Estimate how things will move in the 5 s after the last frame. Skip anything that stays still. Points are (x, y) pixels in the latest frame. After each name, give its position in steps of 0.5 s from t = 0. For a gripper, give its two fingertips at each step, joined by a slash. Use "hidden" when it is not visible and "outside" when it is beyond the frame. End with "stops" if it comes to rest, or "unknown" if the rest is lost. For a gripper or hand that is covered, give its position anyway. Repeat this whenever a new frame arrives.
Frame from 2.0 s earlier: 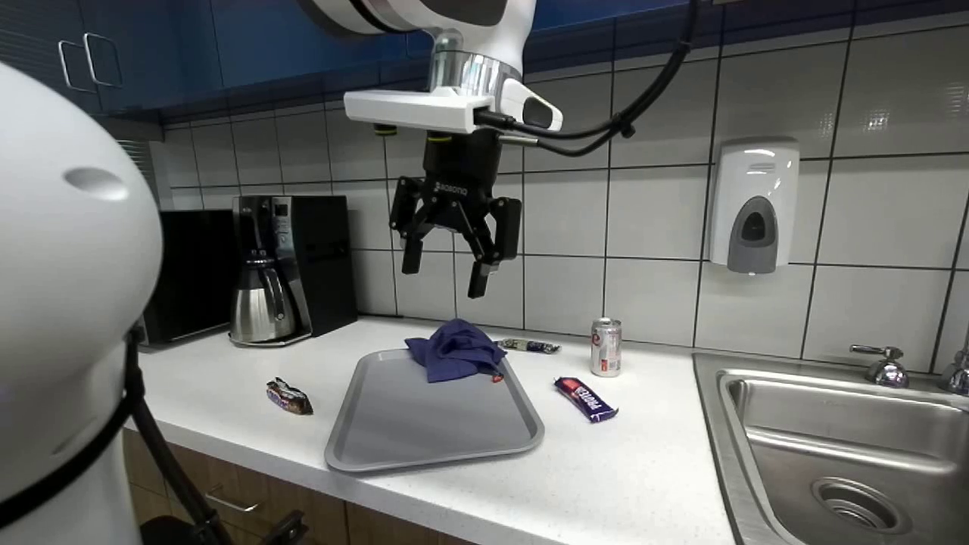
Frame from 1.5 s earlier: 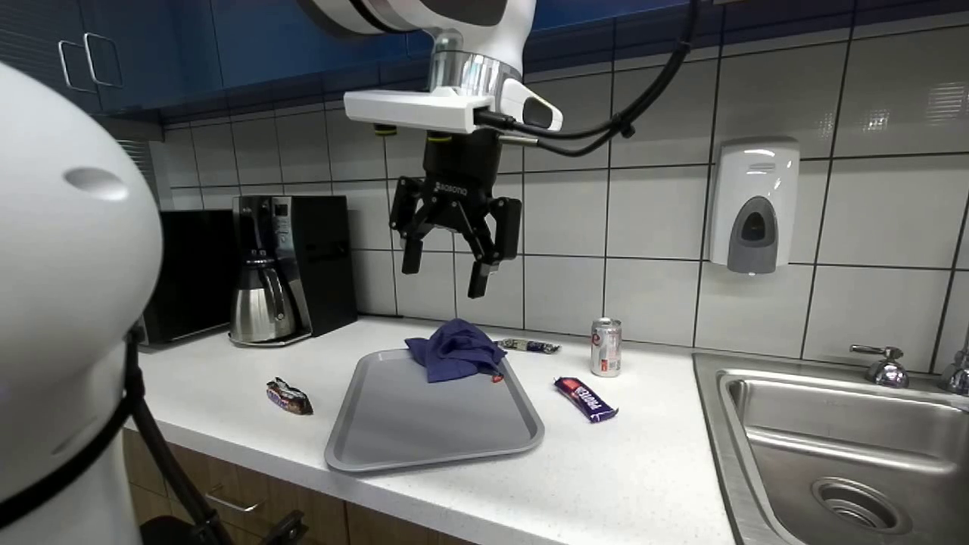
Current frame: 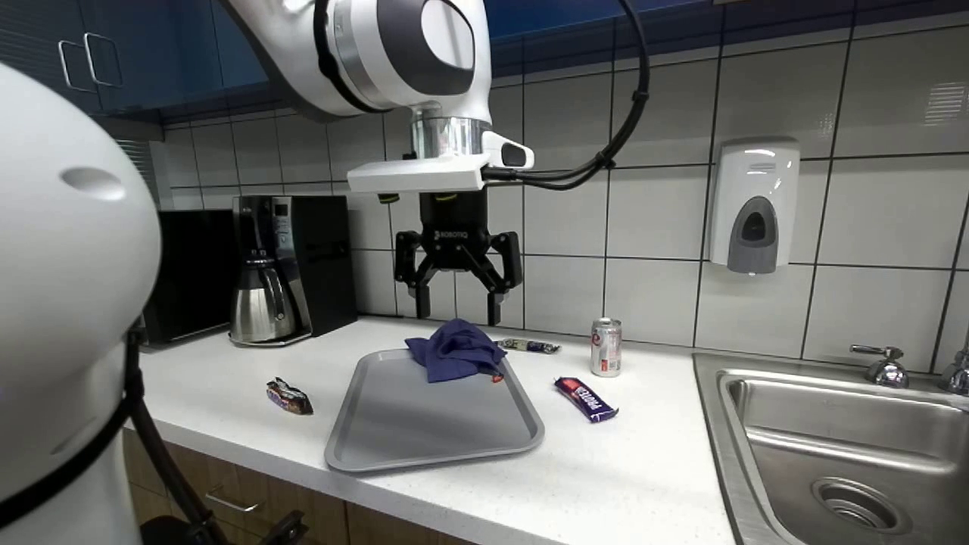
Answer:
gripper: (494, 323)/(427, 318) (537, 341)/(465, 338) (592, 338)/(523, 340) (597, 340)/(528, 342) (594, 338)/(527, 342) (611, 356)/(549, 365) (633, 366)/(577, 376) (645, 374)/(593, 385) (631, 377)/(584, 390) (620, 385)/(575, 399) (612, 389)/(569, 403)

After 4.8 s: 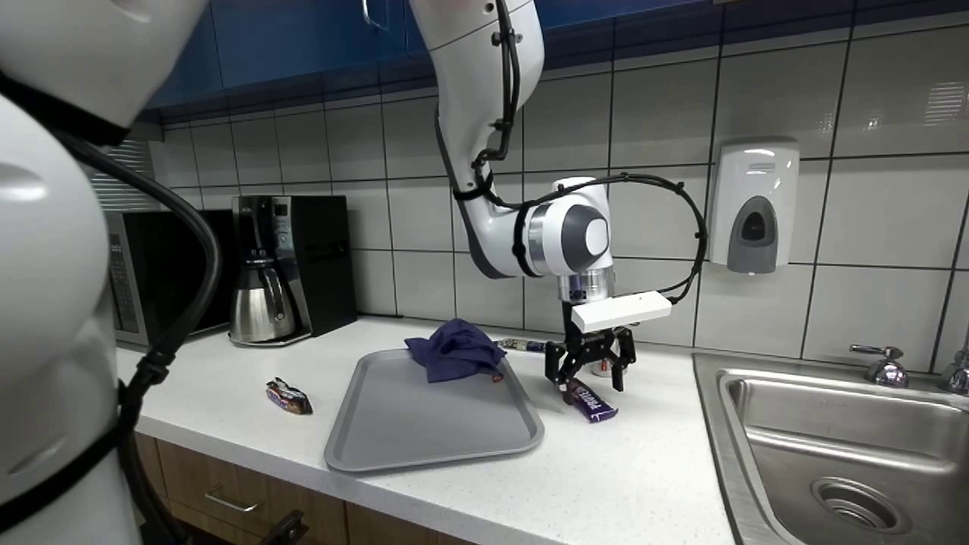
purple protein bar: (586, 398) (586, 398) (586, 398) (591, 397) (595, 388) (583, 373) (555, 373) (521, 388) (500, 401) (501, 413) (501, 413)
gripper: (616, 390)/(571, 404) (610, 387)/(567, 401) (607, 388)/(574, 400) (598, 395)/(586, 399) (599, 386)/(590, 389) (592, 370)/(583, 372) (561, 371)/(552, 373) (523, 385)/(513, 388) (505, 400)/(491, 403) (515, 388)/(471, 396) (515, 374)/(461, 385)

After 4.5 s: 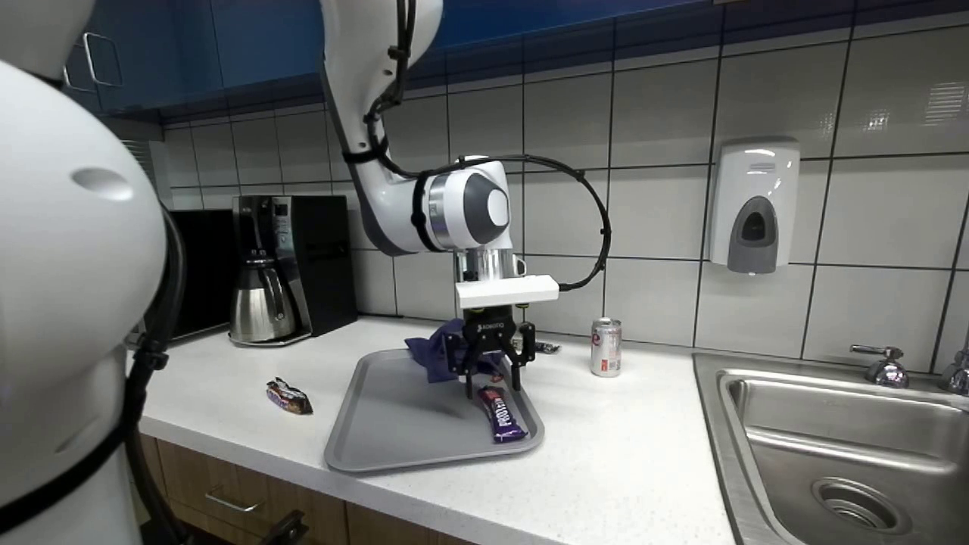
gripper: (514, 389)/(472, 397) (516, 375)/(462, 386) (498, 360)/(444, 372) (452, 356)/(398, 370) (408, 357)/(353, 372) (373, 362)/(316, 378) (348, 365)/(291, 382) (348, 367)/(291, 384) (344, 359)/(290, 379) (329, 348)/(280, 370) (322, 352)/(276, 376)

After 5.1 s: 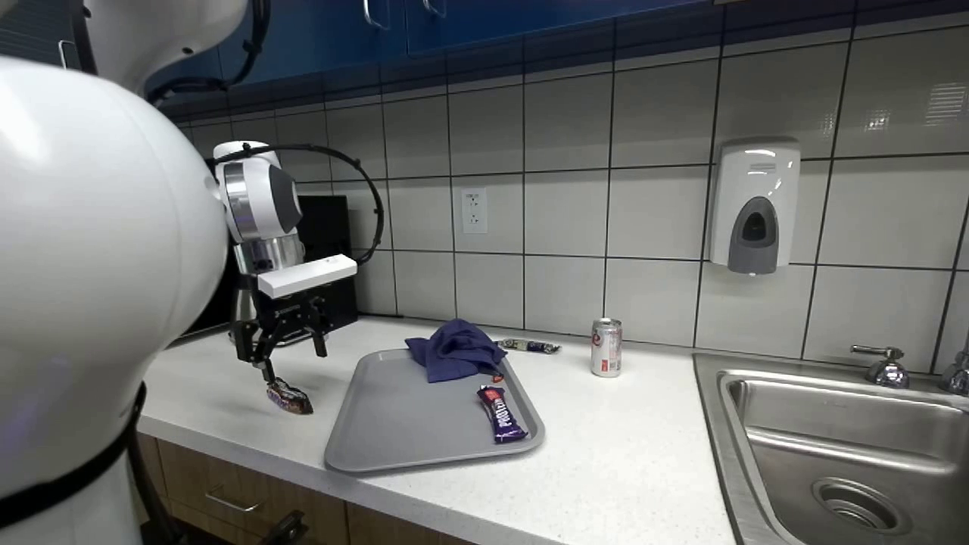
brown candy bar: (289, 397) (289, 397) (289, 397) (289, 397) (289, 397) (291, 397) (302, 382) (316, 367) (357, 352) (383, 358) (386, 372)
gripper: (318, 355)/(273, 379) (305, 368)/(259, 391) (302, 376)/(257, 398) (304, 379)/(260, 400) (303, 384)/(265, 403) (294, 392)/(280, 399) (295, 388)/(284, 393) (317, 364)/(308, 369) (360, 349)/(351, 353) (384, 357)/(375, 361) (391, 371)/(382, 376)

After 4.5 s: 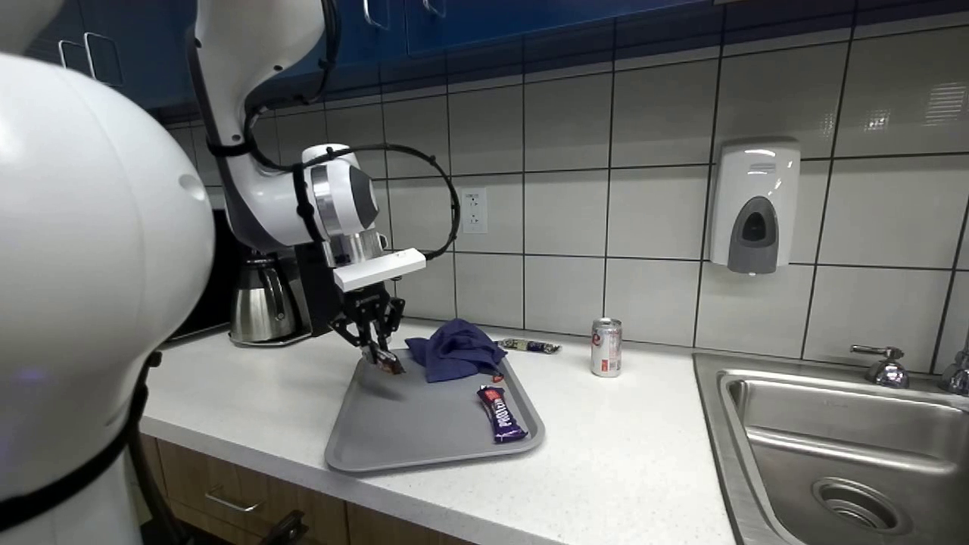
brown candy bar: (383, 357) (386, 371) (388, 384) (391, 395) stops
gripper: (384, 356)/(375, 360) (391, 370)/(382, 374) (395, 388)/(384, 393) (406, 373)/(372, 389) (417, 336)/(374, 357) (433, 318)/(391, 339) (433, 318)/(391, 339) (433, 319)/(391, 340) (444, 325)/(402, 345) (483, 325)/(441, 341) (508, 326)/(466, 339)

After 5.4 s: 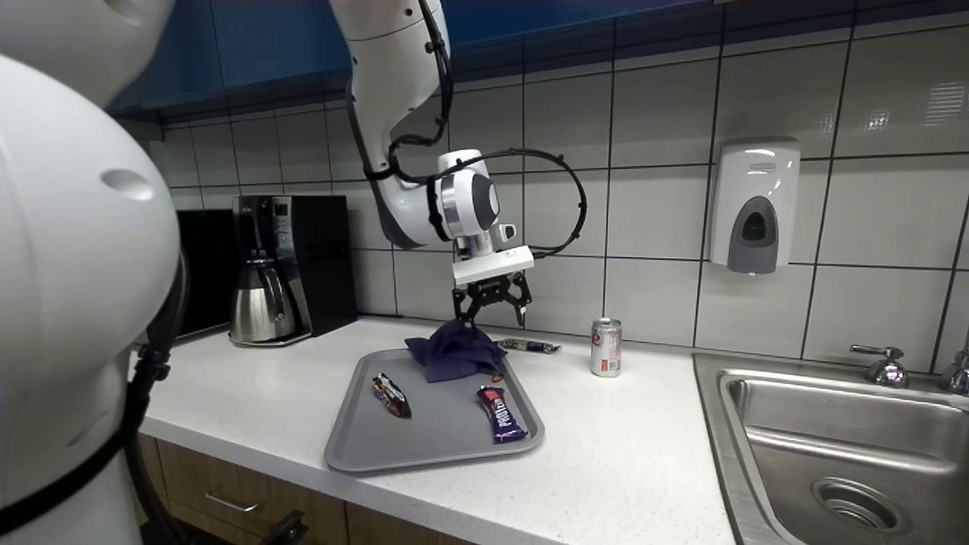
gripper: (518, 324)/(478, 337) (530, 325)/(490, 335) (535, 329)/(496, 339) (542, 331)/(504, 341) (540, 331)/(506, 342) (540, 334)/(510, 345) (541, 338)/(513, 349) (540, 337)/(515, 349) (540, 339)/(516, 350) (539, 344)/(515, 355) (537, 346)/(519, 355)

